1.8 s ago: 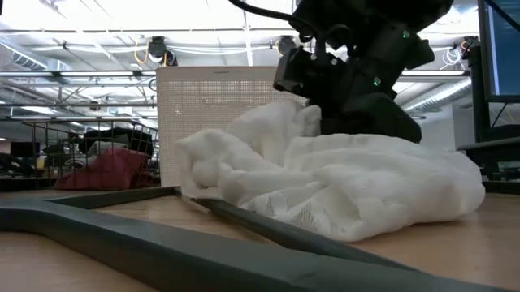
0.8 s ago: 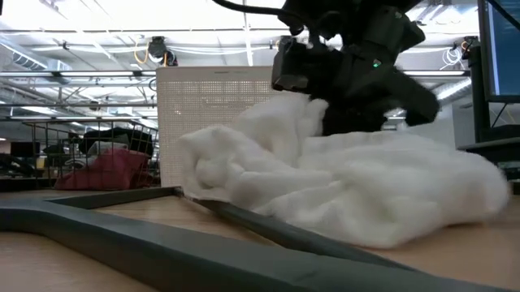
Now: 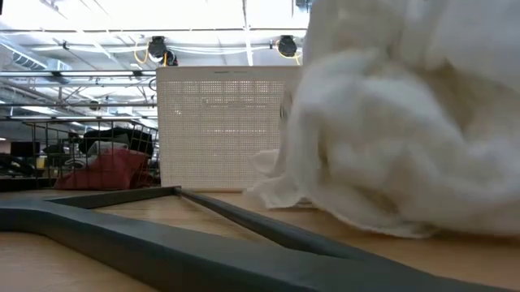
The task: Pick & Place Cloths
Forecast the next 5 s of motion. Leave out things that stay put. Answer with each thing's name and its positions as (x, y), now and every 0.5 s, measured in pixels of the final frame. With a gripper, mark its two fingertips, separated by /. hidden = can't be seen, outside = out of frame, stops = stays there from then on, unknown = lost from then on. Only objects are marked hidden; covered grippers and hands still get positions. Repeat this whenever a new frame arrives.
white cloth: (418, 114) (399, 37) hidden hidden hidden hidden (253, 85) (253, 120) (253, 141) (253, 147) hidden
robot's right gripper: (389, 78)/(379, 86) outside outside outside outside outside (251, 44)/(252, 45) (244, 91)/(246, 91) (261, 120)/(262, 121) (264, 127)/(265, 127) (264, 136)/(269, 137)

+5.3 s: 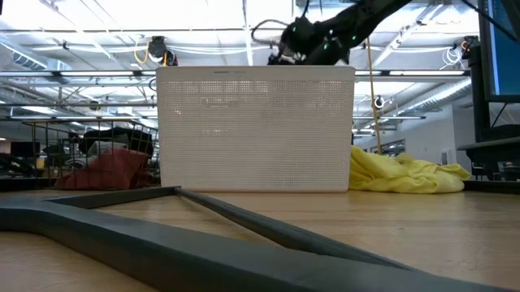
yellow cloth: (402, 174) (402, 174) (402, 174) (402, 174) (402, 174) (402, 174) (402, 174) (402, 175) (404, 175) (415, 167) (402, 130)
robot's right gripper: (261, 120)/(268, 122) (285, 22)/(290, 25) (352, 31)/(355, 35) (393, 70)/(395, 70) (427, 131)/(421, 122) (419, 155)/(417, 147) (387, 158)/(394, 154) (395, 193)/(403, 187) (425, 205)/(431, 202) (420, 175)/(421, 175) (405, 121)/(407, 122)

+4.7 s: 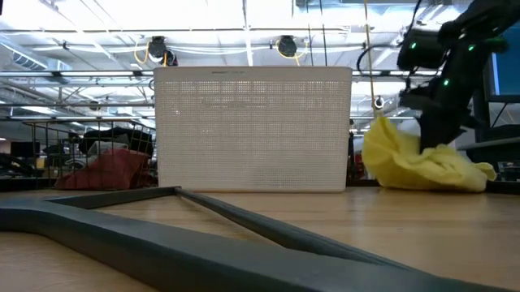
yellow cloth: (420, 161) (390, 109) (371, 20) (318, 10) (289, 21) (268, 39) (262, 55) (262, 64) (258, 87) (248, 108) (236, 131)
robot's left gripper: outside outside outside outside outside outside outside (124, 23)/outside (122, 43)/(114, 12) (118, 48)/(106, 15) (116, 69)/(105, 40)
robot's right gripper: (419, 158)/(421, 158) (391, 83)/(393, 85) outside outside outside (273, 7)/(274, 10) (267, 19)/(268, 21) (270, 26)/(271, 28) (262, 57)/(263, 59) (247, 97)/(249, 99) (241, 88)/(248, 97)

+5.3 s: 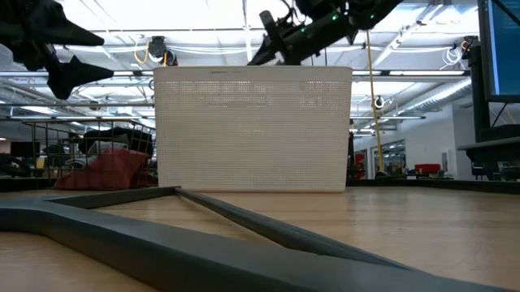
robot's left gripper: (116, 73)/(105, 44) (107, 48)/(77, 10) (101, 40)/(59, 3) (100, 41)/(59, 5) (101, 42)/(59, 7) (101, 43)/(60, 10) (110, 59)/(72, 30) (115, 62)/(81, 36) stops
robot's right gripper: (245, 73)/(253, 83) (270, 19)/(272, 25) (307, 4)/(307, 4) (349, 21)/(349, 21) (388, 41)/(388, 41) (410, 50)/(410, 50) (410, 57)/(410, 57) (402, 89)/(402, 89) (401, 103)/(401, 103) stops

